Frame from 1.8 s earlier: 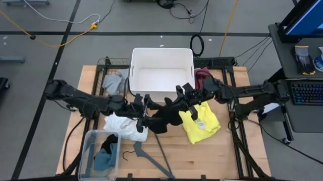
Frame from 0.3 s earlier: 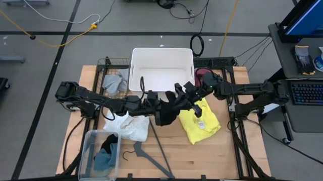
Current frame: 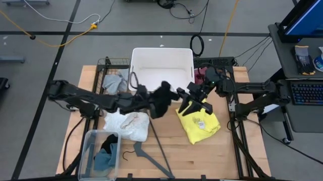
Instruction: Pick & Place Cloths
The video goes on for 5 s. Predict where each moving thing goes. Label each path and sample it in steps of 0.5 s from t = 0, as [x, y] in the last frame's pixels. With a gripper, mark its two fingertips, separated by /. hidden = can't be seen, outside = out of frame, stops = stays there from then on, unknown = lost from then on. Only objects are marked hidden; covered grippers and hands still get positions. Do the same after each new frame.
black cloth: [161, 100] [127, 72] [101, 56] [102, 57] [110, 72] [115, 78] [117, 81] stops
robot's left gripper: [166, 96]/[166, 96] [130, 65]/[130, 65] [104, 53]/[104, 53] [103, 51]/[103, 51] [109, 59]/[109, 59] [116, 68]/[116, 68] [116, 72]/[117, 72] [113, 72]/[121, 71] [113, 58]/[120, 58] [122, 47]/[124, 53] [123, 49]/[124, 56]
robot's right gripper: [182, 115]/[179, 112] [184, 107]/[180, 104] [179, 91]/[177, 88] [179, 90]/[177, 88] [179, 90]/[177, 88] [179, 91]/[177, 88] [179, 91]/[177, 88] [182, 85]/[180, 83] [189, 63]/[190, 60] [202, 64]/[204, 62] [201, 70]/[204, 69]

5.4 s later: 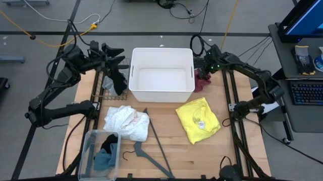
maroon cloth: [201, 80] [201, 80] [201, 80] [202, 79] [206, 77] [210, 75] [206, 56] [192, 60] [177, 75] [171, 85] [170, 85]
robot's left gripper: [124, 50]/[125, 56] [124, 50]/[125, 57] [124, 50]/[125, 57] [124, 50]/[125, 57] [124, 50]/[125, 57] [124, 51]/[125, 57] [133, 56]/[133, 62] [151, 62]/[150, 69] [164, 72]/[162, 79] [168, 78]/[168, 86] [172, 86]/[173, 92]
robot's right gripper: [202, 72]/[206, 70] [201, 73]/[208, 71] [200, 74]/[207, 73] [199, 78]/[206, 77] [207, 81]/[209, 81] [216, 69]/[216, 69] [219, 47]/[220, 47] [203, 54]/[203, 53] [183, 69]/[182, 69] [173, 78]/[172, 78] [170, 78]/[170, 78]

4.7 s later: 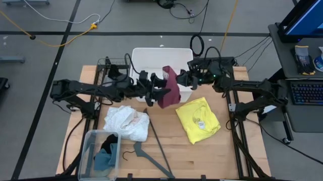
maroon cloth: [170, 88] [171, 83] [169, 84] [165, 86] [145, 72] [119, 58] [108, 58] [106, 59] [108, 68] [111, 77] [112, 78]
robot's left gripper: [171, 82]/[170, 90] [171, 84]/[173, 90] [171, 84]/[172, 85] [168, 84]/[168, 84] [144, 64]/[144, 64] [110, 50]/[110, 50] [101, 48]/[101, 48] [100, 48]/[100, 48] [102, 59]/[102, 59] [108, 67]/[108, 67] [111, 73]/[111, 73]
robot's right gripper: [170, 78]/[170, 78] [170, 81]/[169, 80] [169, 84]/[169, 83] [174, 90]/[171, 88] [180, 89]/[176, 87] [181, 84]/[178, 82] [182, 81]/[178, 78] [182, 81]/[178, 79] [182, 82]/[179, 80] stops

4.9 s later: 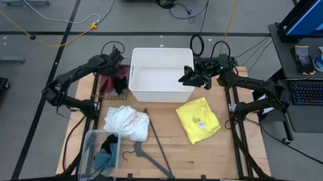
robot's left gripper: [111, 72]/[111, 72] [110, 74]/[114, 74] [107, 72]/[116, 71] [105, 65]/[114, 63] [112, 60]/[119, 64] [118, 69]/[124, 74] [119, 72]/[125, 80] [116, 72]/[123, 80] [115, 74]/[122, 83] [119, 82]/[125, 90] [119, 83]/[125, 92]
robot's right gripper: [183, 83]/[179, 81] [183, 84]/[179, 82] [184, 85]/[180, 83] [189, 94]/[184, 91] [194, 111]/[187, 109] [205, 127]/[198, 126] [196, 126]/[194, 122] [205, 123]/[207, 119] [206, 118]/[209, 115] [206, 119]/[210, 115] [202, 115]/[207, 111]

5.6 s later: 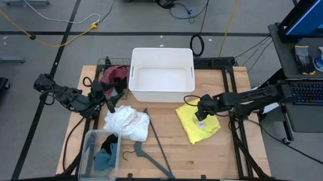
folded yellow shirt: [198, 121] [197, 122] [195, 124] [190, 127] [178, 130] [170, 113] [166, 87] [162, 60] [160, 57] [161, 61] [162, 66]
robot's right gripper: [200, 114]/[208, 110] [201, 118]/[208, 114] [199, 123]/[203, 121] [194, 125]/[195, 125] [183, 127]/[183, 127] [179, 112]/[179, 112] [179, 79]/[178, 79] [169, 62]/[168, 62] [167, 58]/[167, 58] [169, 62]/[169, 61] [169, 67]/[169, 66]

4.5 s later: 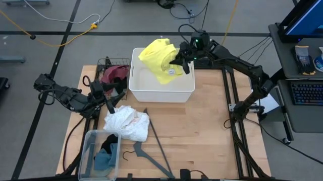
folded yellow shirt: [161, 61] [162, 66] [166, 71] [168, 75] [167, 76] [166, 77] stops
robot's left gripper: [120, 84]/[125, 93] [120, 84]/[125, 93] [120, 84]/[126, 94] [120, 84]/[126, 94] [120, 84]/[126, 94] [120, 84]/[126, 94] [122, 87]/[126, 97] [124, 91]/[127, 101] [123, 90]/[126, 101] [118, 87]/[119, 98] [132, 103]/[134, 116]
robot's right gripper: [169, 62]/[169, 61] [169, 67]/[169, 66] [169, 72]/[169, 71] [170, 75]/[170, 74] [166, 74]/[165, 71] [167, 68]/[166, 62] [161, 77]/[160, 69] [162, 105]/[159, 96] [151, 120]/[148, 111] [142, 122]/[140, 114] [150, 119]/[148, 111]

